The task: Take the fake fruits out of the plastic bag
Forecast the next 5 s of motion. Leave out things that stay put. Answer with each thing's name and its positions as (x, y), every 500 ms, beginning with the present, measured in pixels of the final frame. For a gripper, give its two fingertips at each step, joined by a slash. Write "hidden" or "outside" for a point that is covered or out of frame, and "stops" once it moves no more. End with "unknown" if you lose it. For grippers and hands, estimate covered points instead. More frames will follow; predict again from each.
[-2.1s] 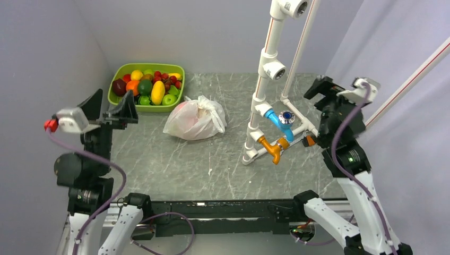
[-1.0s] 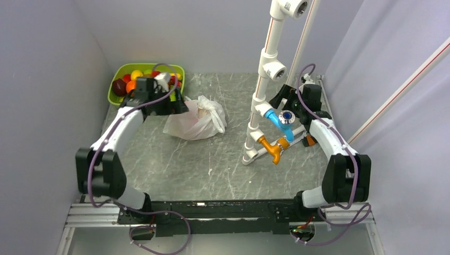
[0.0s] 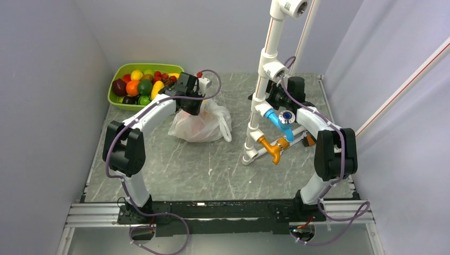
white plastic bag with lemon print: (200, 122) (212, 125) (212, 125) (212, 125) (212, 125) (221, 119) (219, 117) (219, 118) (219, 119) (220, 118) (224, 118)
robot's left gripper: (199, 113)/(199, 113) (212, 117)/(212, 117) (210, 116)/(210, 116) (210, 116)/(210, 116) (209, 115)/(209, 115) (204, 110)/(204, 110) (201, 107)/(201, 107) (205, 108)/(205, 108) (206, 110)/(206, 110) (203, 108)/(203, 108) (201, 108)/(201, 108)
robot's right gripper: (249, 97)/(261, 102) (233, 100)/(242, 101) (223, 102)/(232, 101) (222, 105)/(229, 104) (225, 105)/(226, 105) (250, 99)/(250, 99) (248, 92)/(252, 93) (228, 99)/(240, 97) (230, 101)/(238, 99) (240, 95)/(241, 95) (258, 95)/(258, 95)

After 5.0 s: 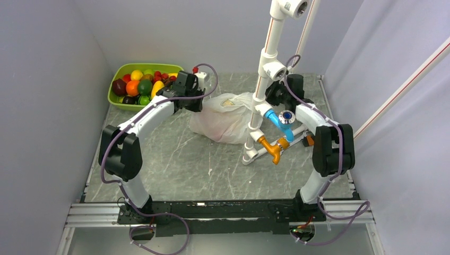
robot's left gripper: (201, 108)/(201, 108) (198, 108)/(208, 111) (208, 91)/(221, 97) (209, 102)/(217, 104) (210, 103)/(210, 103) (206, 99)/(206, 99) (210, 103)/(210, 103) (211, 104)/(211, 104) (207, 102)/(207, 102) (200, 98)/(200, 98) (193, 93)/(203, 94)
robot's right gripper: (257, 96)/(258, 96) (252, 93)/(252, 93) (245, 96)/(245, 96) (241, 99)/(241, 99) (245, 98)/(245, 98) (254, 98)/(258, 99) (241, 90)/(254, 88) (232, 102)/(244, 97) (246, 97)/(247, 97) (265, 92)/(265, 93) (249, 94)/(249, 94)

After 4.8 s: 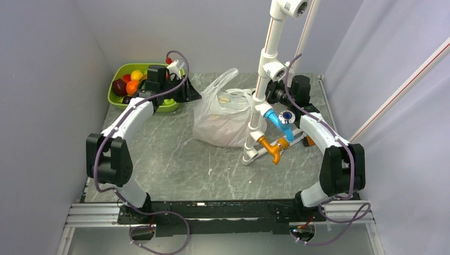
white plastic bag with lemon print: (227, 115) (226, 116) (226, 118) (225, 120) (223, 122) (222, 123) (222, 123) (224, 119) (238, 98) (244, 84) (231, 96)
robot's left gripper: (196, 97)/(201, 97) (195, 81)/(213, 86) (219, 79)/(236, 85) (226, 79)/(226, 79) (218, 96)/(218, 96) (223, 103)/(223, 103) (223, 103)/(223, 103) (221, 103)/(221, 103) (215, 70)/(215, 70) (212, 66)/(212, 66) (197, 111)/(197, 111)
robot's right gripper: (253, 93)/(253, 93) (249, 96)/(249, 96) (250, 96)/(251, 96) (254, 97)/(255, 97) (246, 91)/(261, 89) (233, 92)/(247, 83) (224, 91)/(234, 83) (235, 81)/(235, 80) (267, 54)/(268, 54) (275, 55)/(276, 55) (244, 112)/(253, 112)

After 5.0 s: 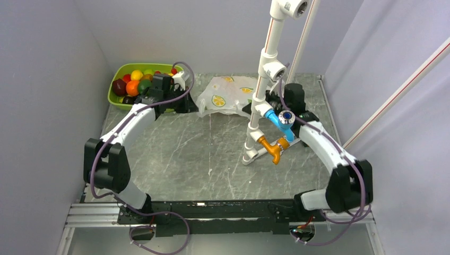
robot's left gripper: (198, 109)/(198, 109) (187, 104)/(199, 106) (186, 98)/(203, 105) (197, 111)/(197, 111) (198, 109)/(198, 109) (202, 107)/(202, 107) (201, 106)/(201, 106) (202, 107)/(202, 107) (202, 105)/(202, 105) (202, 103)/(202, 103) (196, 104)/(196, 104)
robot's right gripper: (244, 108)/(251, 108) (248, 128)/(263, 128) (249, 115)/(266, 121) (249, 130)/(263, 133) (256, 131)/(267, 133) (237, 107)/(253, 103) (232, 111)/(248, 104) (226, 109)/(241, 102) (218, 113)/(233, 105) (226, 104)/(241, 98) (247, 104)/(258, 103)

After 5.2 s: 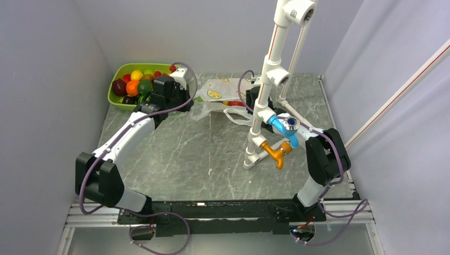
white plastic bag with lemon print: (226, 99) (224, 98) (223, 97) (219, 97) (220, 98) (223, 103) (225, 110) (224, 110) (225, 112) (228, 113) (230, 115)
red fake apple: (236, 104) (231, 104) (231, 104) (231, 105) (230, 106) (229, 108) (231, 113) stops
yellow fake banana: (231, 101) (230, 101) (232, 99) (235, 99) (236, 100) (236, 103) hidden (237, 108) hidden (236, 109) (241, 107)
robot's left gripper: (192, 102)/(192, 102) (185, 101)/(186, 101) (194, 109)/(207, 114) (224, 126)/(234, 130) (221, 103)/(228, 103) (219, 125)/(227, 124) (215, 134)/(226, 135) (229, 113)/(239, 114) (229, 136)/(239, 136) (229, 119)/(239, 120) (226, 106)/(239, 106)
robot's right gripper: (250, 104)/(256, 103) (254, 107)/(255, 107) (248, 107)/(248, 107) (248, 102)/(249, 102) (248, 103)/(248, 103) (246, 104)/(247, 104) (251, 116)/(252, 116) (249, 120)/(263, 122) (264, 139)/(274, 142) (265, 128)/(265, 128) (261, 128)/(262, 128)

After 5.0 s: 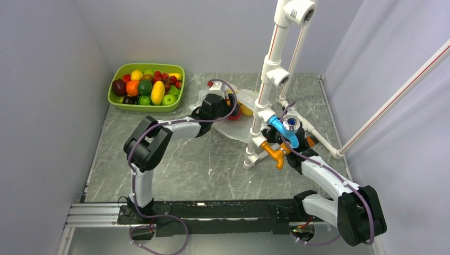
red fake apple: (234, 113) (234, 113) (236, 113) (231, 122) (228, 126) (188, 127) (143, 114) (118, 91) (119, 72) (119, 65) (121, 69)
robot's left gripper: (226, 106)/(239, 106) (226, 110)/(240, 108) (230, 110)/(238, 109) (225, 118)/(234, 118) (222, 122)/(230, 122) (177, 126)/(187, 125) (132, 117)/(141, 111) (108, 88)/(115, 81) (114, 72)/(120, 67) (113, 68)/(119, 64) (114, 76)/(127, 67)
robot's right gripper: (261, 128)/(262, 128) (260, 127)/(260, 127) (260, 128)/(261, 129) (258, 130)/(259, 130) (258, 130)/(259, 131) (258, 131)/(258, 131) (256, 134)/(257, 134) (254, 135)/(255, 135) stops

